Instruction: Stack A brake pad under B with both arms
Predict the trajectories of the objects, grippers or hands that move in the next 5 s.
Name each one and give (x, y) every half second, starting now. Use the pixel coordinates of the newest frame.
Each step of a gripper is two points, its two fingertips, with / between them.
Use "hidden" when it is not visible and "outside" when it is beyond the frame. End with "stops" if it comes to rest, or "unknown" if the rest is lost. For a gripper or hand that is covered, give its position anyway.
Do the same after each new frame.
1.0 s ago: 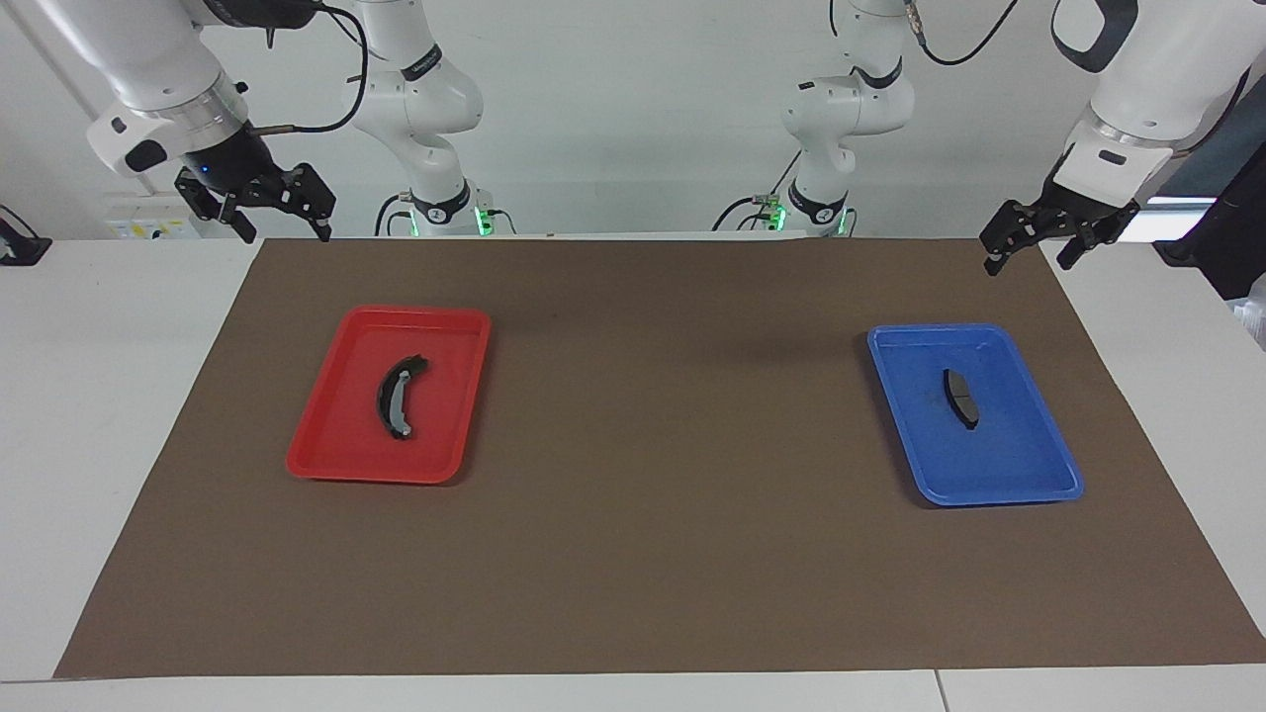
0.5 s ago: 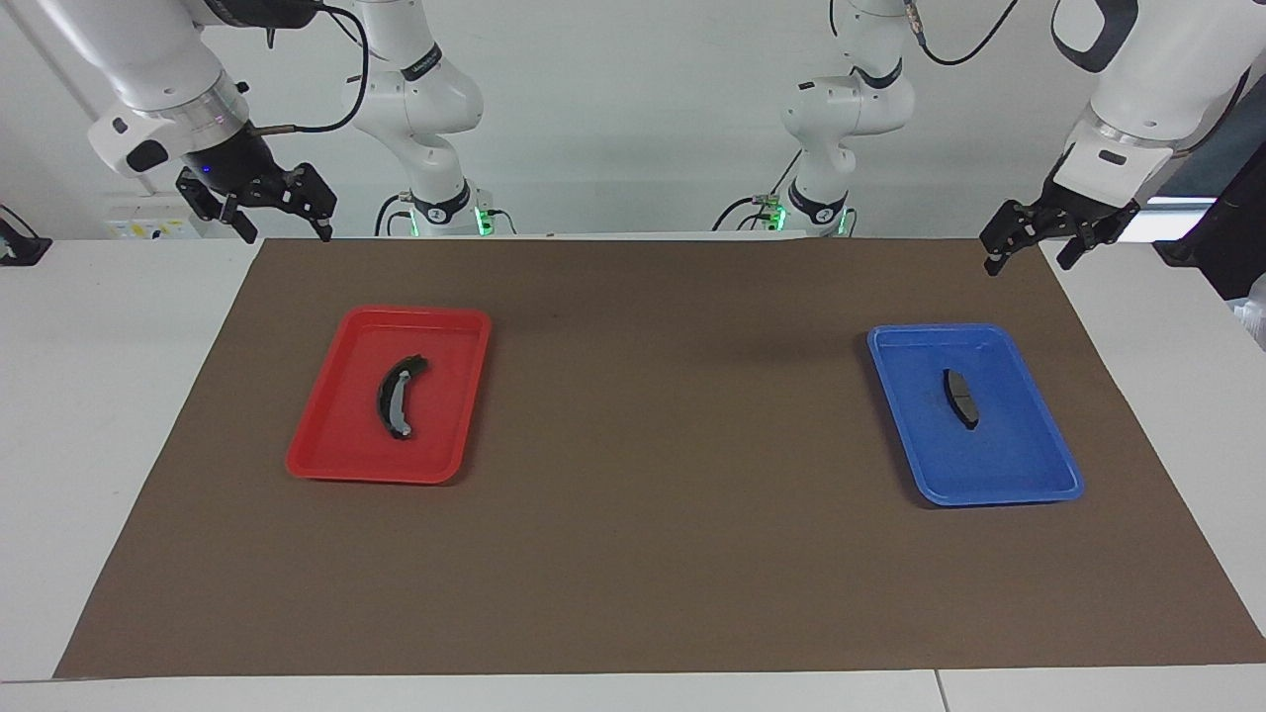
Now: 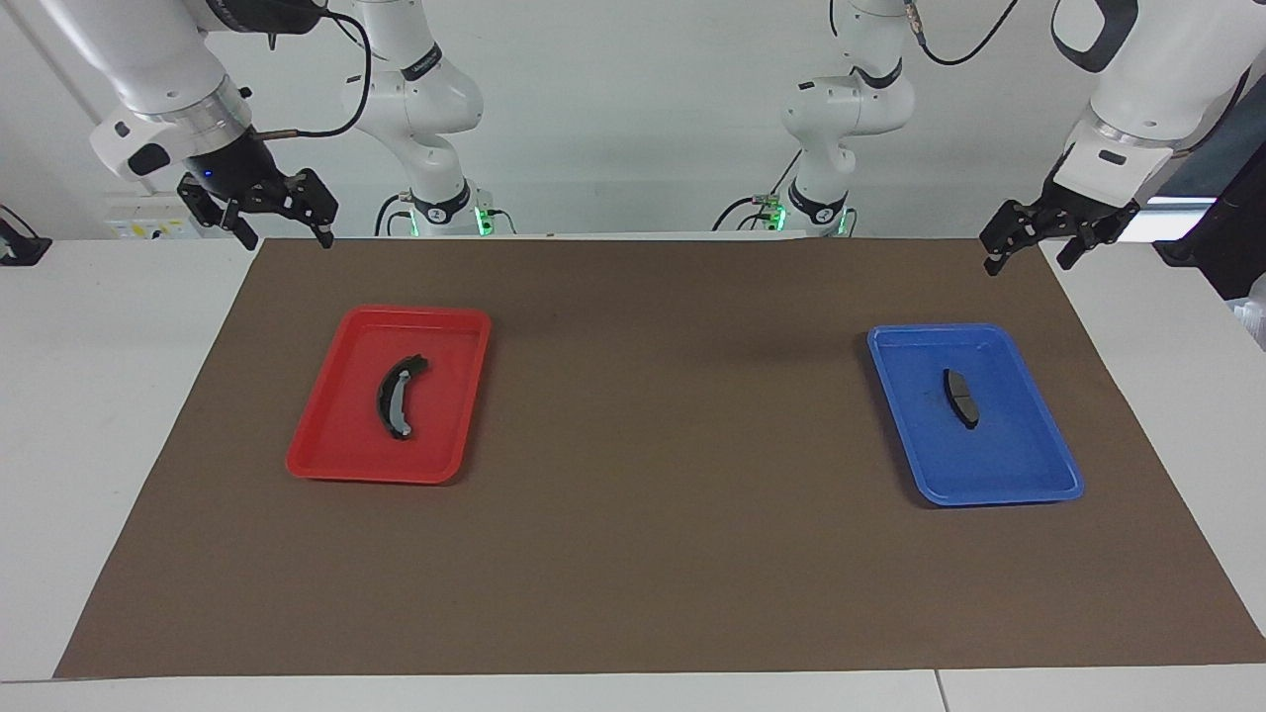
curved black and grey brake shoe: (400, 398) (400, 398) (400, 398) (400, 398) (400, 398) (399, 398) (393, 397) (378, 394) (395, 390) (522, 376) (659, 387)
small dark brake pad: (961, 398) (961, 398) (961, 398) (961, 398) (960, 398) (914, 400) (777, 400) (665, 403) stops
robot's left gripper: (998, 269)/(1065, 263) (1002, 282)/(1067, 275) (964, 364)/(1020, 360) (936, 399)/(984, 397) (949, 399)/(975, 398) (916, 397)/(939, 398) (747, 395)/(769, 396) (653, 402)/(675, 404) (676, 416)/(727, 414) (846, 407)/(898, 396) (961, 328)/(1019, 321)
robot's right gripper: (255, 246)/(326, 245) (299, 320)/(362, 319) (340, 374)/(397, 372) (360, 384)/(415, 383) (365, 392)/(417, 390) (378, 397)/(410, 396) (376, 395)/(400, 394) (366, 391)/(391, 390) (372, 391)/(397, 389) (504, 369)/(530, 368) (648, 380)/(673, 378)

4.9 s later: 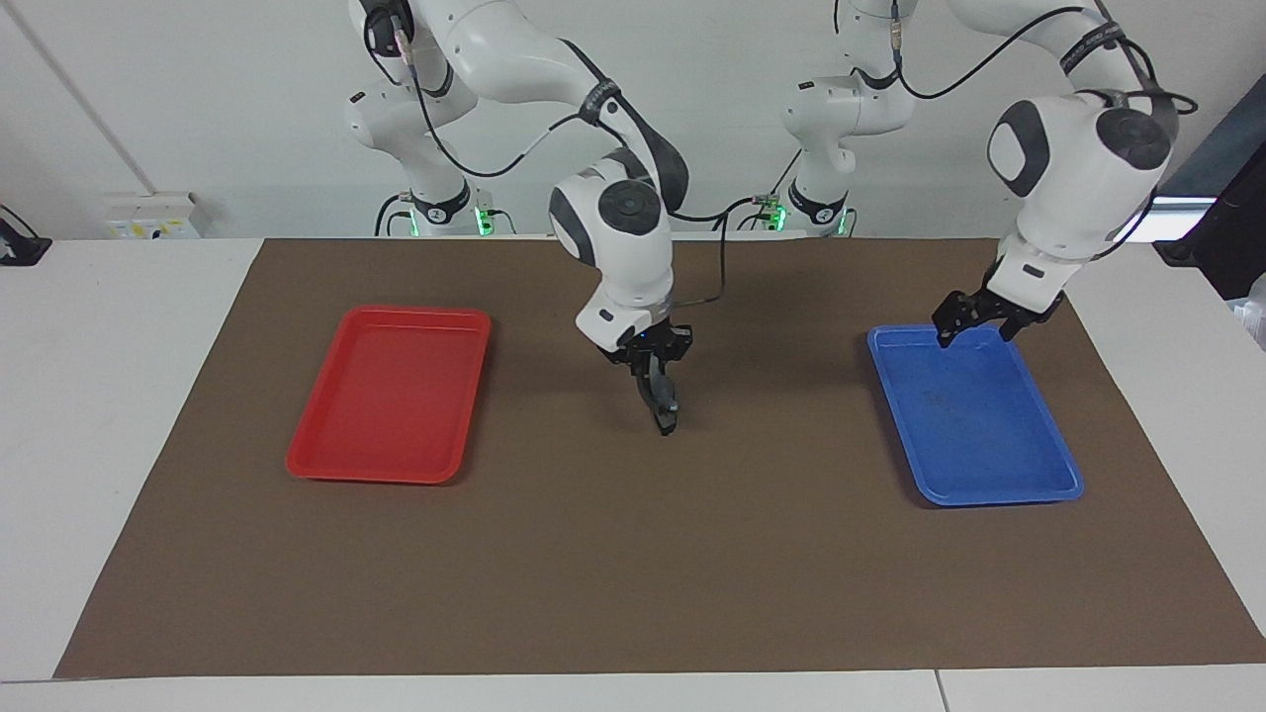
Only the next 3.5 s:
curved black and grey brake shoe: (657, 384) (671, 405) stops
robot's left gripper: (949, 341)/(1006, 334) (997, 274)/(1060, 268) (976, 296)/(1037, 290) stops
robot's right gripper: (635, 374)/(660, 373) (651, 406)/(674, 405) (646, 405)/(669, 404) (642, 401)/(666, 399) (635, 396)/(677, 392) (475, 364)/(536, 367) (297, 257)/(365, 262) (241, 224)/(308, 229)

